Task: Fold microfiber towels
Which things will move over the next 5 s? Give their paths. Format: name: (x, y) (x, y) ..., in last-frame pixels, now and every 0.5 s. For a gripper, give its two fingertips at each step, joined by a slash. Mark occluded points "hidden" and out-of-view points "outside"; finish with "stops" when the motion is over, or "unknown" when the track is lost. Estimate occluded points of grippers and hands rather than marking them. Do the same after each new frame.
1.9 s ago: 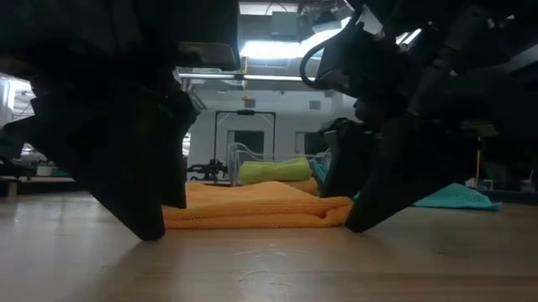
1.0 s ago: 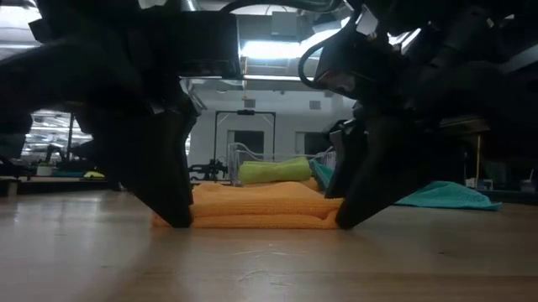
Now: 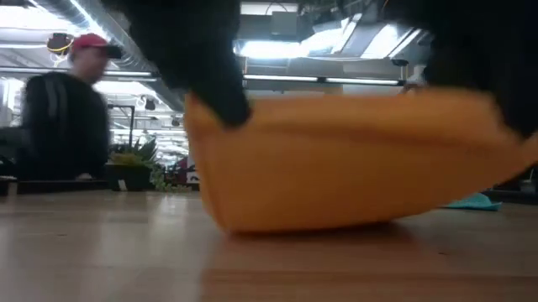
orange microfiber towel: (345, 158) (357, 123) (349, 125) (388, 113) (379, 116) (408, 134) (414, 158) (395, 177) (356, 191) (323, 202) (305, 200)
left gripper: (237, 124)/(240, 112) (257, 52)/(259, 40) (279, 45)/(278, 32) outside outside outside outside (304, 111)/(302, 97) (264, 154)/(266, 142) (255, 165)/(258, 155) (237, 173)/(240, 164)
right gripper: (525, 136)/(516, 122) outside (500, 75)/(492, 61) outside outside outside outside outside (437, 118)/(432, 106) (376, 175)/(375, 163) (351, 170)/(351, 159)

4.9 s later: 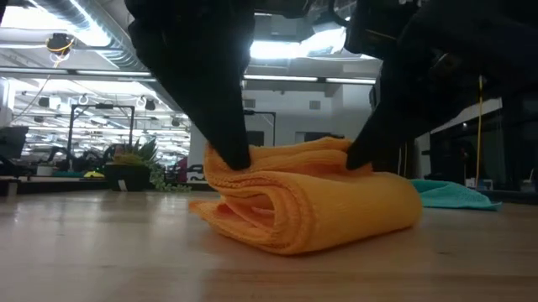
orange microfiber towel: (306, 198) (300, 206) (300, 204) (299, 203) (299, 206) (299, 208) (300, 206) (297, 209) (293, 214) (292, 218) (289, 199)
left gripper: (241, 169)/(244, 159) (219, 190)/(224, 182) (203, 171)/(209, 165) (187, 152)/(193, 148) (248, 166)/(259, 164) (309, 180)/(325, 180) (330, 148)/(350, 141) (316, 163)/(336, 155) (292, 189)/(312, 182) (259, 207)/(277, 203) (254, 170)/(269, 167)
right gripper: (351, 168)/(351, 157) (351, 179)/(351, 169) (343, 151)/(340, 143) (335, 123)/(330, 117) (390, 93)/(385, 87) (446, 62)/(440, 56) outside outside outside outside outside

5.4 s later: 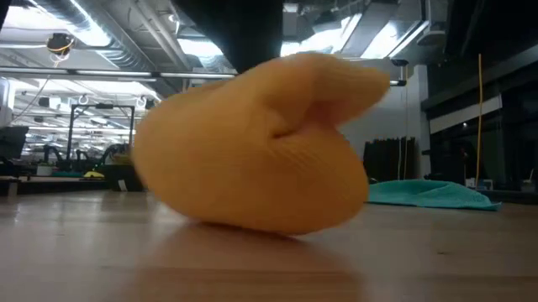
orange microfiber towel: (256, 144) (239, 199) (235, 209) (235, 209) (233, 208) (228, 207) (225, 206) (228, 207) (232, 209) stops
left gripper: (248, 81)/(265, 75) (229, 169)/(246, 166) (232, 150)/(258, 143) (160, 94)/(190, 96) (138, 78)/(166, 84) (221, 124)/(239, 122) (290, 157)/(301, 148) (300, 141)/(315, 127) (311, 175)/(325, 165) (258, 113)/(270, 106) (186, 55)/(197, 51)
right gripper: outside outside outside outside (396, 49)/(390, 43) (405, 55)/(397, 49) (412, 60)/(403, 55) (414, 60)/(405, 55) (415, 60)/(406, 55) (420, 62)/(411, 57) (363, 82)/(357, 77)

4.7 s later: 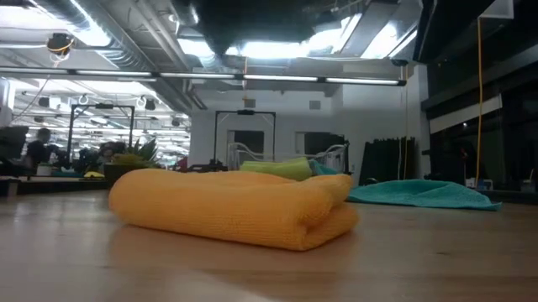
orange microfiber towel: (234, 208) (234, 208) (234, 208) (234, 208) (234, 208) (234, 208) (230, 207) (221, 206) (219, 203) (242, 172) (269, 90)
left gripper: (219, 55)/(231, 46) (164, 55)/(174, 55) (166, 102)/(181, 99) (169, 149)/(188, 144) (171, 173)/(191, 168) (183, 181)/(200, 175) (183, 190)/(202, 184) (182, 191)/(200, 186) (181, 169)/(198, 165) (180, 81)/(192, 76) (180, 83)/(191, 77)
right gripper: (423, 63)/(414, 59) (324, 95)/(319, 89) (299, 126)/(309, 127) (274, 158)/(300, 164) (266, 174)/(296, 184) (267, 177)/(295, 188) (260, 180)/(288, 191) (253, 181)/(275, 194) (249, 182)/(265, 196) (259, 162)/(269, 171) (274, 84)/(284, 91)

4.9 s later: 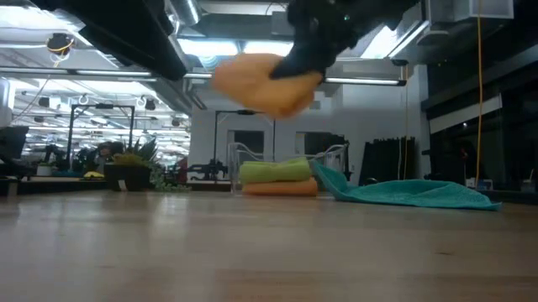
orange microfiber towel: (267, 84) (278, 115) (279, 129) (280, 135) (280, 151) (280, 157) stops
left gripper: (172, 80)/(183, 74) (213, 96)/(221, 91) (230, 103)/(236, 97) (230, 103)/(236, 97) (230, 103)/(236, 97) (230, 103)/(236, 97) (230, 103)/(236, 97) (230, 103)/(237, 97) (233, 102)/(240, 96) (235, 101)/(242, 95) (237, 100)/(244, 94)
right gripper: (272, 77)/(282, 85) (283, 111)/(290, 115) (285, 125)/(291, 127) (288, 131)/(294, 133) (288, 147)/(294, 148) (290, 153)/(295, 154) (290, 154)/(294, 154) (300, 120)/(303, 117) (336, 89)/(340, 86) (349, 132)/(344, 122) (395, 196)/(384, 198)

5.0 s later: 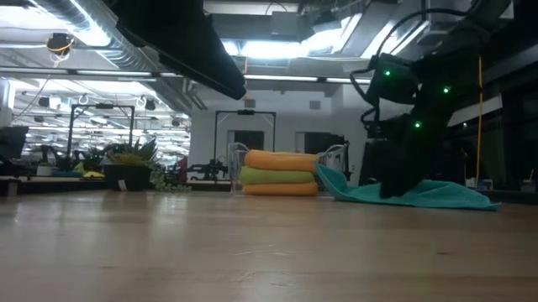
teal microfiber towel: (405, 191) (397, 205) (391, 215) (377, 223) (357, 231) (356, 230) (350, 231) (338, 240) (341, 238) (343, 237) (345, 236)
left gripper: (237, 100)/(244, 94) (240, 97)/(247, 90) (279, 151)/(288, 146) (275, 170)/(286, 161) (237, 154)/(250, 141) (264, 183)/(273, 181) (240, 189)/(248, 188) (290, 140)/(300, 137) (307, 149)/(318, 147) (324, 158)/(336, 157) (335, 183)/(349, 182)
right gripper: (395, 196)/(384, 198) (421, 204)/(399, 202) (429, 206)/(400, 204) (469, 212)/(443, 210) (534, 222)/(515, 219) (511, 206)/(482, 199) (523, 221)/(493, 204) (520, 190)/(490, 183) (515, 188)/(483, 171) (510, 186)/(475, 160) (503, 186)/(448, 167)

